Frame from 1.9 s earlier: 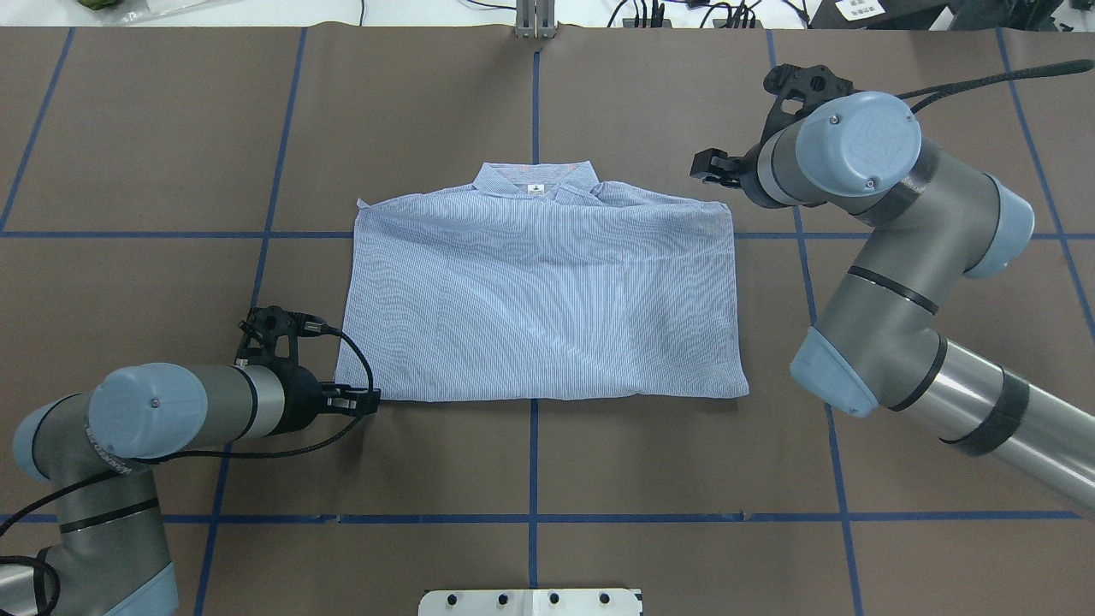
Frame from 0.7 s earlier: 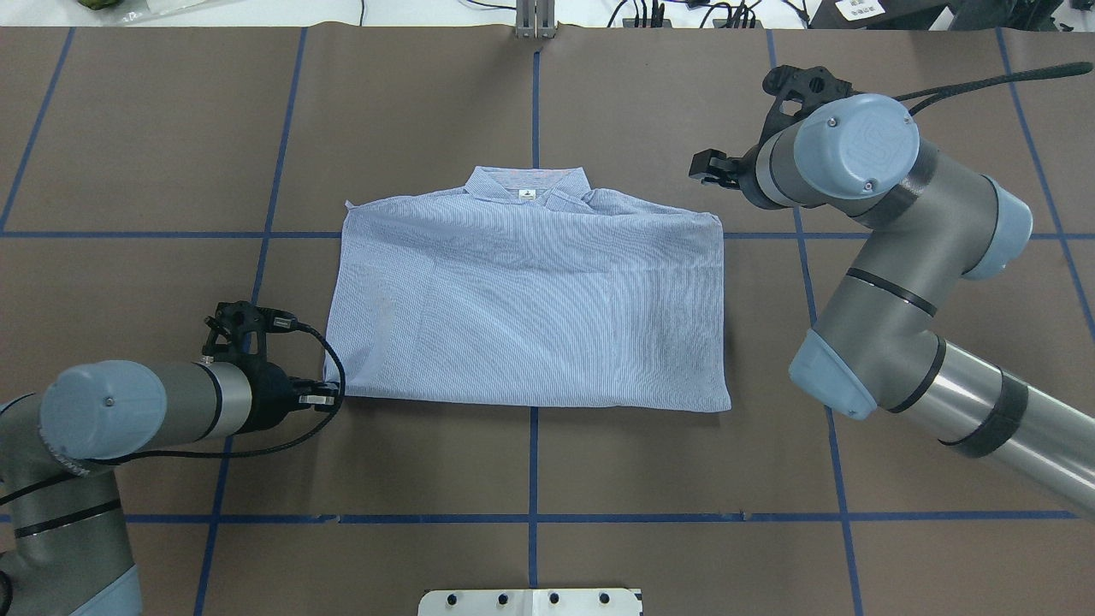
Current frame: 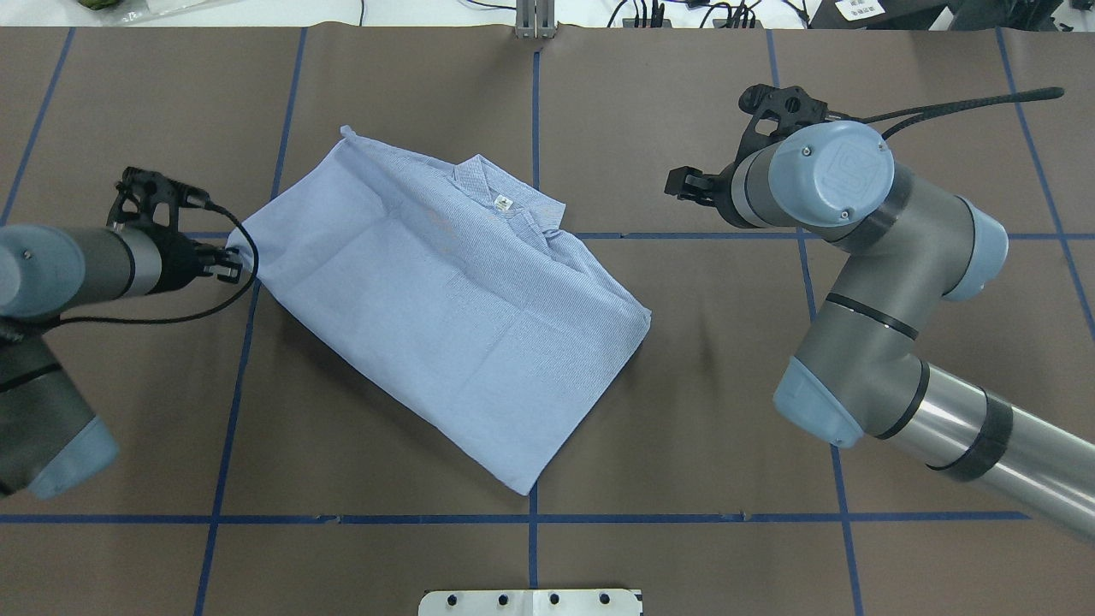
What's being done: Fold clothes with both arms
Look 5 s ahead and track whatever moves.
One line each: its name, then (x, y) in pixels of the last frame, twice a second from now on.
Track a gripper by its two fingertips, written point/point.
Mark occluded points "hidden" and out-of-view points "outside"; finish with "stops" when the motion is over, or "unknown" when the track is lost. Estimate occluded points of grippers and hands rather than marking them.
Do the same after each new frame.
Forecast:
light blue striped shirt: (448, 301) (429, 263) (416, 238) stops
robot's left gripper: (238, 254)/(240, 255) (286, 119)/(287, 119) (296, 81)/(313, 87) (267, 92)/(322, 114) (260, 95)/(316, 118) (258, 97)/(314, 119) (254, 100)/(310, 122) (251, 102)/(307, 124) (251, 102)/(307, 124) (254, 100)/(310, 122) (270, 132)/(326, 145)
robot's right gripper: (682, 193)/(746, 210) (643, 215)/(708, 235) (602, 227)/(668, 248) (548, 275)/(612, 305) (497, 307)/(552, 344) (501, 333)/(542, 362) (506, 342)/(543, 367) (511, 348)/(544, 370) (518, 357)/(531, 365) (518, 360)/(520, 362) (520, 355)/(522, 356)

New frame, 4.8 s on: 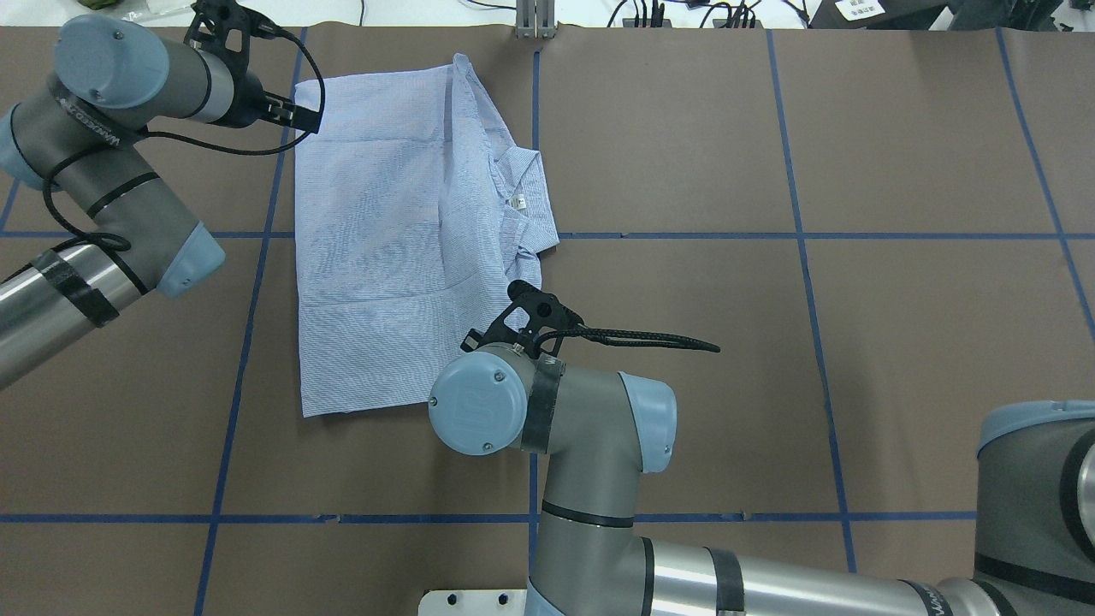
light blue striped shirt: (416, 240) (418, 242) (421, 245) (421, 245) (423, 245) (429, 248) (451, 266) (480, 295) (492, 318) (504, 341) (509, 349)
robot's left gripper: (267, 110)/(323, 128) (276, 210)/(332, 218) (277, 324)/(334, 328) (304, 378)/(354, 377) (322, 389)/(349, 389) (341, 401)/(350, 401) (388, 402)/(389, 402) (451, 444)/(451, 444) (421, 501)/(421, 501) (415, 463)/(416, 464) (425, 337)/(425, 337)
robot's right gripper: (518, 357)/(520, 358) (521, 353)/(524, 354) (528, 350)/(530, 352) (528, 350)/(530, 351) (529, 350)/(531, 351) (533, 351)/(535, 352) (579, 357)/(581, 358) (636, 412)/(639, 414) (672, 510)/(675, 511) (644, 429)/(647, 431) (624, 314)/(627, 315)

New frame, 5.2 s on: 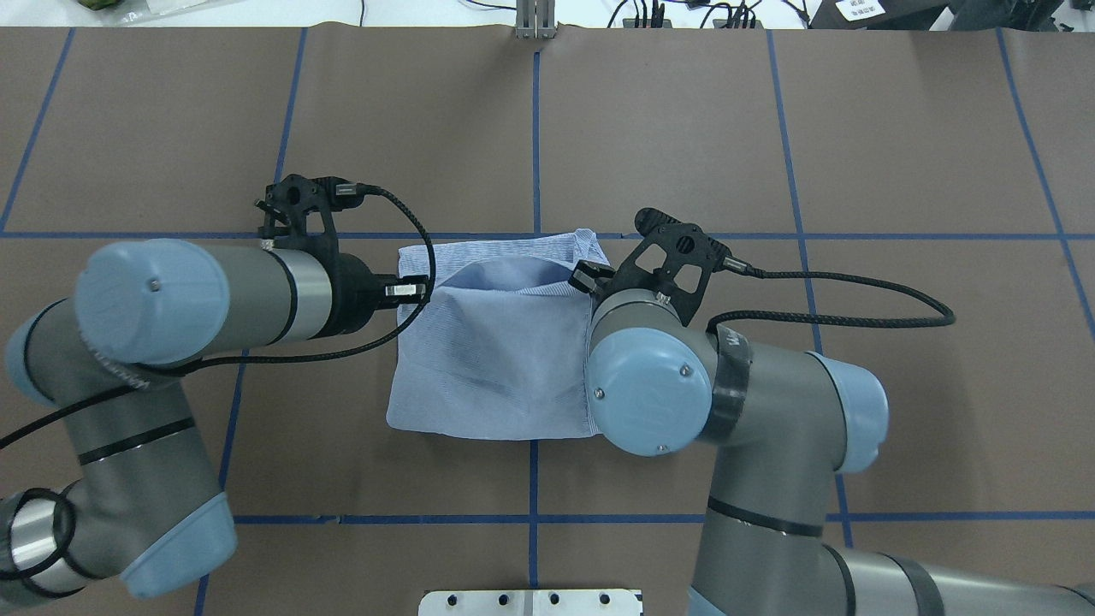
light blue striped shirt: (506, 341) (510, 322) (506, 303) (505, 296) stops
robot's left gripper: (423, 292)/(423, 292) (428, 245)/(428, 245) (414, 209)/(414, 209) (369, 178)/(407, 188) (331, 164)/(389, 184) (328, 165)/(387, 185) (328, 166)/(387, 185) (328, 167)/(386, 185) (328, 166)/(387, 185) (328, 166)/(386, 185) (284, 193)/(344, 213)
robot's right gripper: (622, 280)/(624, 282) (600, 244)/(602, 245) (597, 218)/(600, 219) (569, 174)/(603, 189) (509, 222)/(572, 245) (528, 248)/(590, 269) (569, 322)/(634, 342) (567, 334)/(630, 353) (577, 323)/(637, 341) (580, 311)/(643, 331) (650, 234)/(723, 249)

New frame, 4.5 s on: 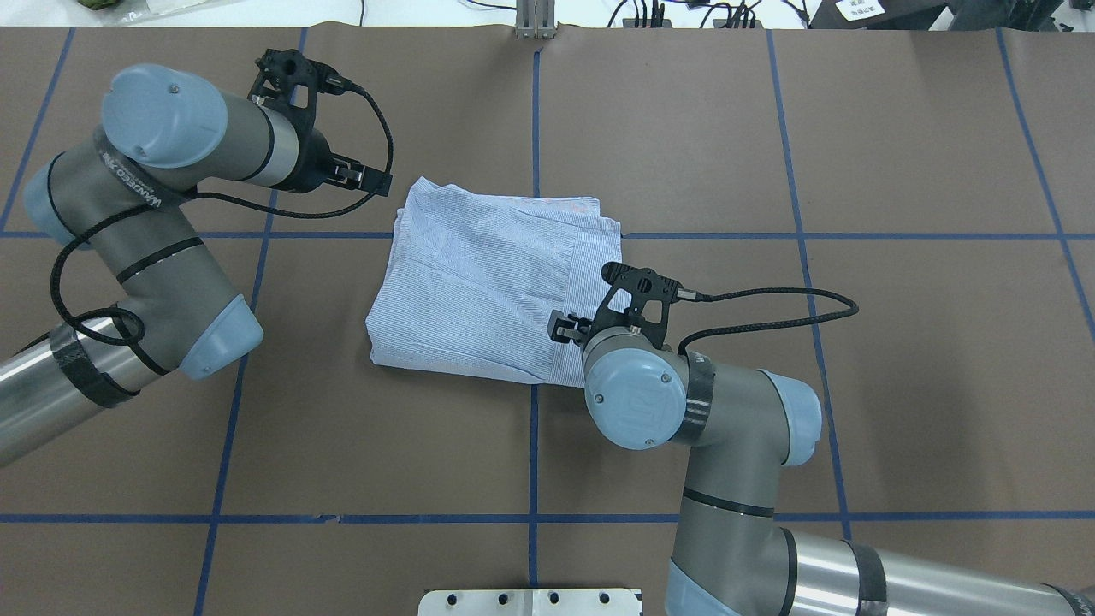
robot's left gripper: (327, 166)/(386, 185) (279, 196)/(338, 217) (156, 224)/(215, 257) outside/(14, 240) outside outside outside outside outside outside outside
robot's right gripper: (583, 307)/(647, 327) (658, 226)/(731, 240) (864, 155)/(940, 149) outside outside outside outside stops

